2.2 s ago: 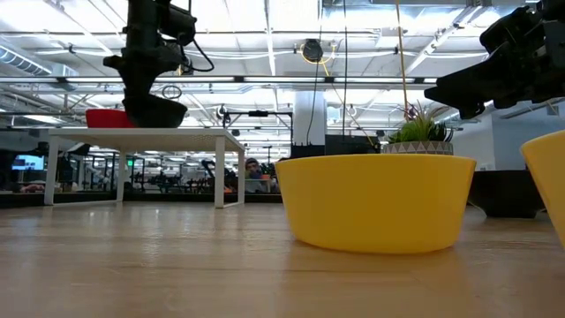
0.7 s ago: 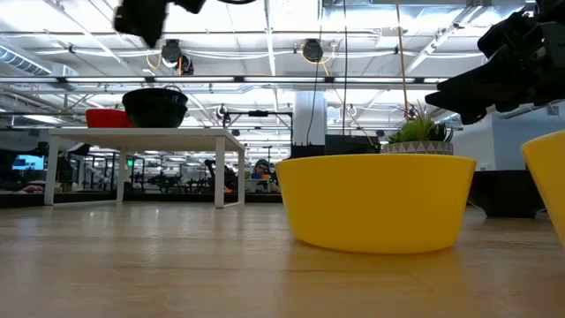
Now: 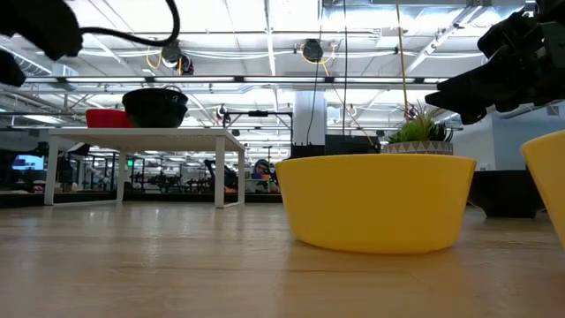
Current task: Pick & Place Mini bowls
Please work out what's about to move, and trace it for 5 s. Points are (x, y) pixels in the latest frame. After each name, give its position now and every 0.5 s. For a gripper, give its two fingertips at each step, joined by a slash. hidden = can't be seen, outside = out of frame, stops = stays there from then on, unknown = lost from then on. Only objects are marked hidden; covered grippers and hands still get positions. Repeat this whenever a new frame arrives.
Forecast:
yellow mini bowl: hidden hidden hidden hidden hidden (243, 82) (230, 103) (218, 120) (214, 123) stops
robot's left gripper: outside outside outside outside (143, 122)/(143, 121) (244, 61)/(244, 61) (215, 101)/(215, 101) (202, 111)/(203, 111) (205, 111)/(206, 111) (205, 102)/(212, 102) (232, 66)/(237, 59)

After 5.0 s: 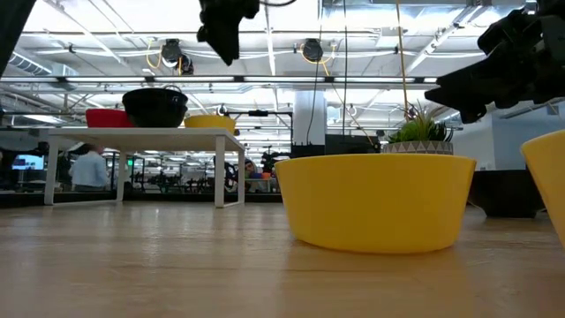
red mini bowl: hidden hidden hidden hidden hidden hidden hidden hidden hidden (346, 67) (327, 37)
robot's left gripper: (232, 66)/(237, 59) (233, 55)/(235, 48) (219, 96)/(219, 93) (206, 85)/(205, 86) (211, 80)/(210, 80) (226, 76)/(225, 73) (241, 69)/(243, 63) (245, 68)/(248, 63) (288, 47)/(288, 38) (316, 22)/outside (320, 12)/outside
robot's right gripper: (441, 95)/(432, 106) (439, 78)/(429, 91) (438, 29)/(430, 45) (439, 16)/(430, 35) (410, 45)/(404, 60) (445, 95)/(421, 110) (446, 174)/(422, 179) (429, 188)/(422, 187) (395, 85)/(395, 85) (370, 16)/(369, 16) outside

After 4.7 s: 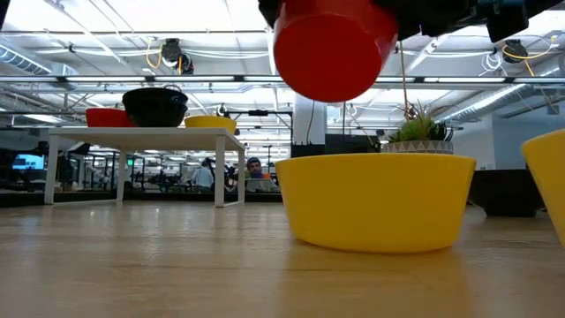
red mini bowl: (334, 41) (320, 34) (315, 35) (287, 39) (213, 47) (137, 62) (122, 85) (112, 104) (110, 116) stops
robot's left gripper: (321, 21)/outside outside outside (300, 29)/(300, 28) (228, 34)/(229, 33) (154, 68)/(155, 68) (140, 93)/(141, 93) (139, 112)/(141, 112) (141, 112)/(147, 114) (156, 92)/(168, 92) (208, 67)/(215, 60)
robot's right gripper: outside outside outside outside/(416, 10) outside/(413, 5) outside outside outside/(386, 7) outside/(384, 9) (367, 41)/(359, 47) (396, 100)/(395, 106)

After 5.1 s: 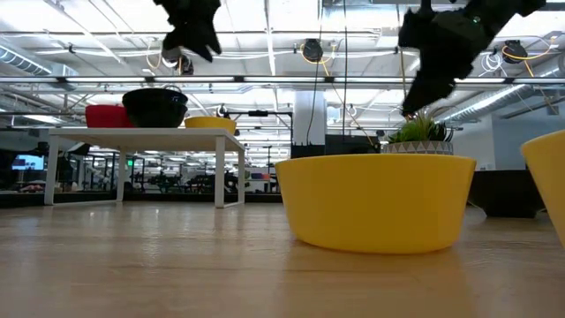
black bowl: (508, 193) (508, 193) (508, 193) (508, 193) (508, 193) hidden hidden hidden (307, 191) stops
robot's left gripper: (214, 62)/(220, 55) (230, 44)/(235, 35) (232, 38)/(235, 28) (231, 39)/(234, 30) (231, 40)/(234, 31) (229, 41)/(232, 32) (236, 52)/(239, 44) (244, 72)/(248, 65) (242, 70)/(245, 63) (248, 70)/(248, 62) (276, 107)/(269, 103)
robot's right gripper: (404, 105)/(404, 112) (439, 134)/(444, 145) (469, 141)/(474, 147) (485, 163)/(489, 167) (498, 180)/(496, 181) (499, 180)/(499, 180) (414, 178)/(414, 178) (329, 177)/(329, 177) (314, 173)/(313, 172) (364, 112)/(360, 115) (402, 89)/(399, 98)

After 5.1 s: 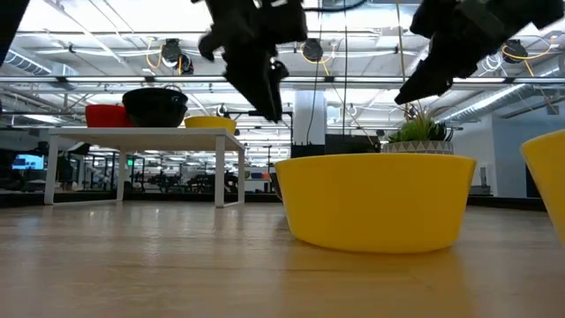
black bowl: (307, 191) (307, 191) (303, 189) (287, 179) (237, 140) (188, 102) (149, 73) (151, 83) (154, 92) (154, 97) (154, 99)
robot's left gripper: (281, 121)/(274, 119) (299, 165)/(295, 168) (300, 185)/(297, 188) (299, 166)/(299, 166) (268, 55)/(268, 55) (165, 64)/(166, 64) (161, 69)/(161, 70) (162, 84)/(163, 85) (168, 90)/(169, 91) (165, 91)/(172, 93) (176, 78)/(186, 79)
robot's right gripper: (401, 90)/(398, 99) (399, 87)/(396, 97) (396, 79)/(393, 89) (395, 78)/(393, 90) (396, 81)/(394, 92) (397, 83)/(394, 93) (397, 82)/(394, 93) (397, 82)/(394, 92) (397, 83)/(394, 92) (399, 80)/(395, 91) (399, 50)/(391, 63)

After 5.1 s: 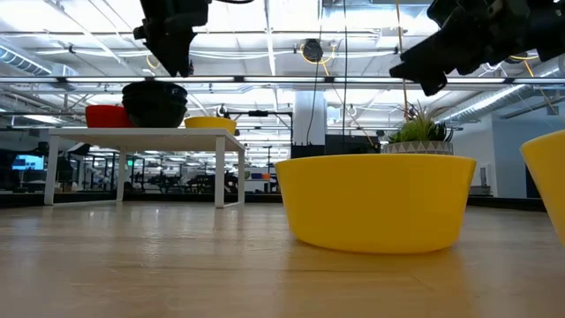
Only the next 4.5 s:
yellow mini bowl: hidden hidden hidden hidden hidden (561, 186) (525, 190) (504, 194) (501, 198) (501, 199)
robot's left gripper: (178, 78)/(188, 78) (195, 70)/(205, 66) (197, 66)/(206, 61) stops
robot's right gripper: (400, 55)/(392, 68) (440, 101)/(435, 112) outside outside outside outside (517, 183)/(497, 182) (523, 194)/(500, 191) (516, 171)/(494, 170) (533, 186)/(501, 182)

